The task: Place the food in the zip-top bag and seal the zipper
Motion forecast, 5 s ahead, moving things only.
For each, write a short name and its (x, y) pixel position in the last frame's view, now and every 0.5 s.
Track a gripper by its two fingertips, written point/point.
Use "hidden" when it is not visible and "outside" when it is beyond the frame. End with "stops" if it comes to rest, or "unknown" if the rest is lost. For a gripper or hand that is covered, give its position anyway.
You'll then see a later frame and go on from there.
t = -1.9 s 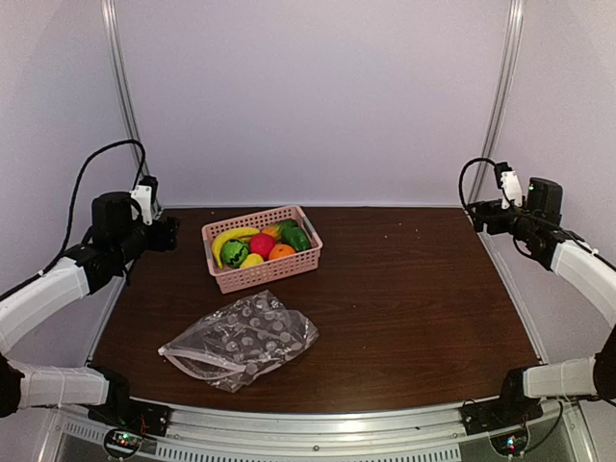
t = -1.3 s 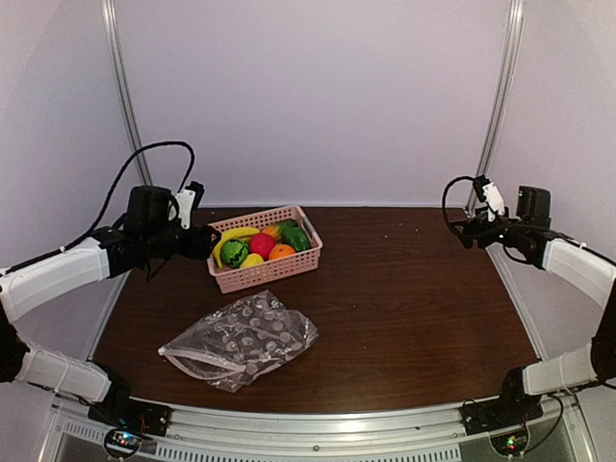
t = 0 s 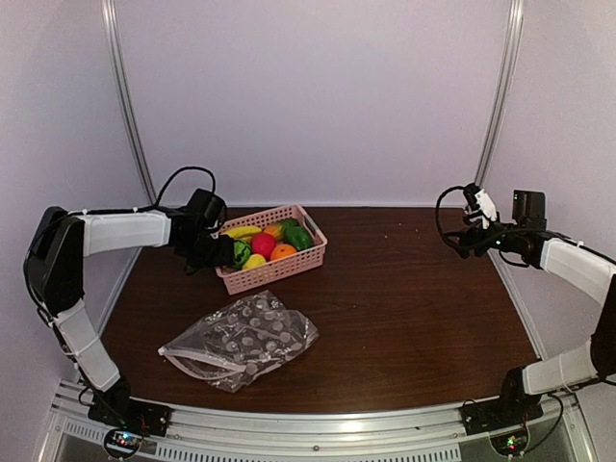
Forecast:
pink perforated basket: (267, 249) (285, 250) (285, 250) (285, 250) (305, 250) (365, 283) (392, 298) stops
clear dotted zip-top bag: (243, 342) (249, 348) stops
orange: (284, 255) (313, 243) (313, 243) (313, 243) (332, 243) (393, 275) (422, 290) stops
red apple: (264, 245) hidden (286, 245) (286, 245) (305, 246) (365, 279) (393, 295) stops
striped toy watermelon: (238, 254) hidden (274, 262) (274, 262) (296, 263) (358, 300) (387, 317) stops
yellow banana: (232, 239) hidden (256, 250) (256, 250) (276, 250) (335, 288) (362, 306) stops
yellow lemon: (254, 265) hidden (299, 263) (299, 263) (322, 265) (387, 300) (417, 316) stops
green bell pepper: (299, 239) (309, 227) (309, 227) (309, 227) (326, 227) (385, 257) (412, 270) (412, 270) (403, 267) stops
green-orange mango: (280, 229) hidden (281, 226) (281, 226) (298, 226) (353, 257) (378, 271) (378, 271) (373, 271) stops
robot's left gripper: (213, 262)/(235, 260) (319, 290)/(348, 294) (251, 205)/(270, 208) (249, 231)/(260, 234) (272, 233)/(273, 233) (343, 277)/(350, 276) (306, 248)/(330, 250) (209, 317)/(239, 323) (206, 345)/(235, 349) (219, 328)/(238, 342) (232, 361)/(240, 389)
robot's right gripper: (442, 236)/(463, 220) (442, 237)/(462, 221) (442, 237)/(462, 221) (442, 236)/(462, 221) (442, 236)/(462, 221) (443, 236)/(464, 221) (455, 230)/(477, 218) (439, 280)/(455, 274) (426, 249)/(439, 246) (433, 242)/(447, 235) (408, 270)/(416, 253)

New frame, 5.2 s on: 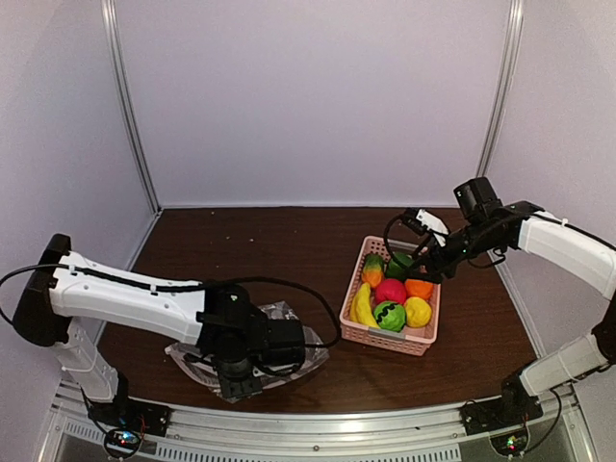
clear dotted zip-top bag: (251, 351) (246, 339) (239, 304) (239, 303) (239, 303) (268, 288) (298, 272) (307, 269) (305, 272) (299, 267) (292, 253)
robot's left gripper: (236, 368)/(242, 391) (255, 354)/(261, 368) (285, 274)/(301, 286) (262, 277)/(278, 295) (212, 314)/(226, 336) (215, 314)/(215, 315) (250, 257)/(250, 257) (255, 254)/(255, 254) (256, 258)/(256, 258) (252, 254)/(252, 254) (242, 250)/(242, 250)
robot's right gripper: (405, 275)/(412, 258) (403, 278)/(410, 261) (402, 272)/(409, 255) (404, 272)/(411, 255) (401, 274)/(406, 257) (399, 272)/(405, 256) (355, 225)/(364, 220) (362, 226)/(372, 225) (378, 247)/(389, 247) (377, 247)/(377, 247) (347, 207)/(347, 207)

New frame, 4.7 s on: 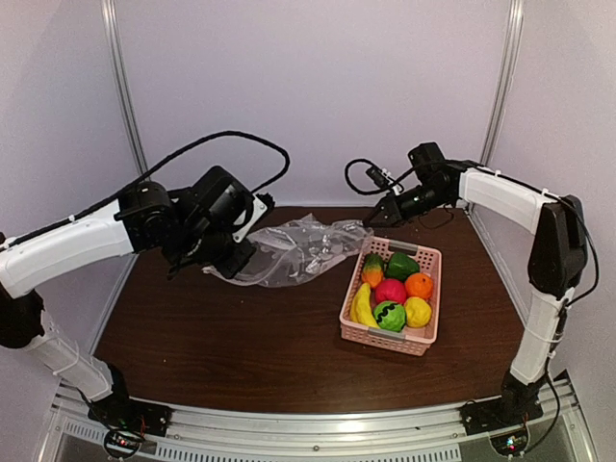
clear dotted zip-top bag: (289, 251) (295, 254) (283, 252) (272, 257) (313, 256) (325, 251) (292, 248) (294, 251) (298, 251) stops
robot's left gripper: (242, 249)/(242, 249) (248, 252)/(248, 252) (254, 253)/(254, 253) (193, 235)/(193, 235) (288, 257)/(288, 257) (318, 257)/(318, 257) (293, 245)/(293, 246) (297, 255)/(297, 255) (299, 258)/(299, 258) stops
robot's right gripper: (366, 225)/(366, 225) (336, 210)/(339, 211) (410, 163)/(423, 164) (427, 221)/(441, 214) (403, 254)/(414, 242) (343, 240)/(354, 234) (370, 242)/(384, 231) (395, 275)/(406, 263) (391, 271)/(406, 257) (396, 263)/(404, 255) (404, 240)/(411, 233)

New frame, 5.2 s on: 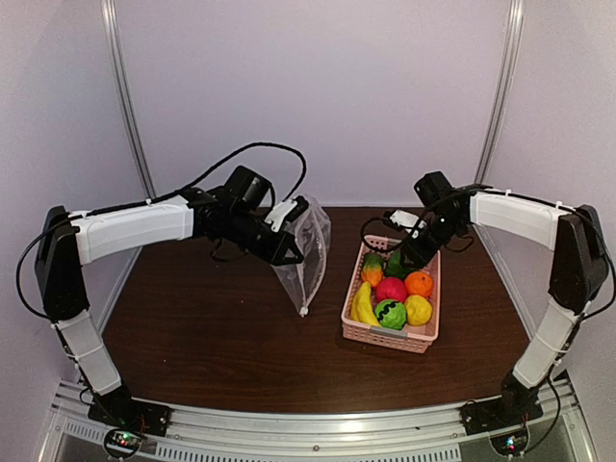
clear dotted zip-top bag: (301, 252) (302, 252) (303, 253) (304, 253) (300, 256) (292, 261) (285, 265) (283, 267) (283, 264) (282, 263) (288, 246)
orange: (419, 285) (419, 285) (419, 280) (405, 264) (376, 247) (349, 241) (323, 234) (298, 243) (274, 268) (264, 275) (272, 266)
robot's left gripper: (301, 260)/(301, 260) (302, 260)/(302, 260) (302, 261)/(302, 261) (302, 261)/(303, 261) (304, 259)/(304, 259) (295, 247)/(295, 247) (306, 247)/(306, 248) (305, 247)/(305, 247) (302, 247)/(303, 248) (301, 246)/(301, 246) (294, 242)/(294, 242)
robot's right gripper: (403, 264)/(413, 252) (411, 286)/(426, 270) (409, 286)/(424, 274) (413, 256)/(427, 241) (342, 247)/(348, 233) (316, 241)/(325, 232) (320, 231)/(334, 221) (303, 236)/(319, 226) (313, 229)/(333, 215) (318, 245)/(332, 236) (326, 233)/(327, 233)

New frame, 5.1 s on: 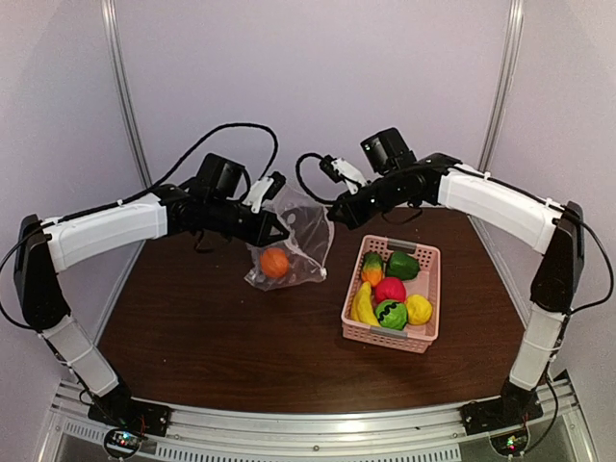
clear dotted zip-top bag: (291, 241) (294, 229) (267, 232) (272, 241) (273, 243) (272, 243) (271, 243) (272, 243) stops
orange: (274, 263) (286, 249) (250, 265) (251, 268) stops
red apple: (391, 292) (391, 292) (391, 292) (391, 292) (391, 292) (391, 292) (391, 291) (390, 280) (364, 224) (306, 217) (301, 226)
robot's left gripper: (287, 235)/(287, 235) (280, 228)/(280, 228) (271, 216)/(271, 216) (278, 228)/(279, 228) (279, 228)/(279, 228) (278, 228)/(278, 228) (278, 228)/(278, 228) (278, 228)/(278, 228) (280, 230)/(280, 230) stops
robot's right gripper: (331, 218)/(331, 218) (326, 218)/(326, 218) (310, 207)/(317, 203) (376, 212)/(388, 203) (401, 278)/(411, 265) (388, 279)/(400, 267) (383, 294)/(398, 281) (389, 281)/(398, 273) (355, 218)/(363, 207) (304, 215)/(313, 207) (297, 220)/(311, 211)

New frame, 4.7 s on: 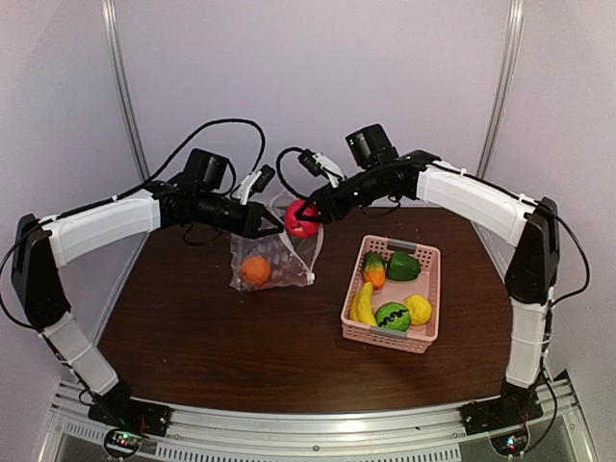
red apple: (302, 218) (300, 230) (274, 263) (269, 271) (269, 270) (269, 270) (271, 272) stops
striped toy watermelon: (393, 318) (393, 318) (393, 318) (393, 318) (393, 318) (393, 317) (390, 286) (356, 225) (309, 214) (304, 246) (293, 255)
robot's right gripper: (300, 216)/(311, 208) (291, 218)/(307, 207) (301, 217)/(321, 201) (395, 256)/(410, 238) (405, 302)/(416, 279) (393, 323)/(403, 300) (396, 306)/(404, 287) (367, 225)/(376, 208) (310, 218)/(321, 207) (304, 212)/(321, 199) (329, 210)/(350, 190)

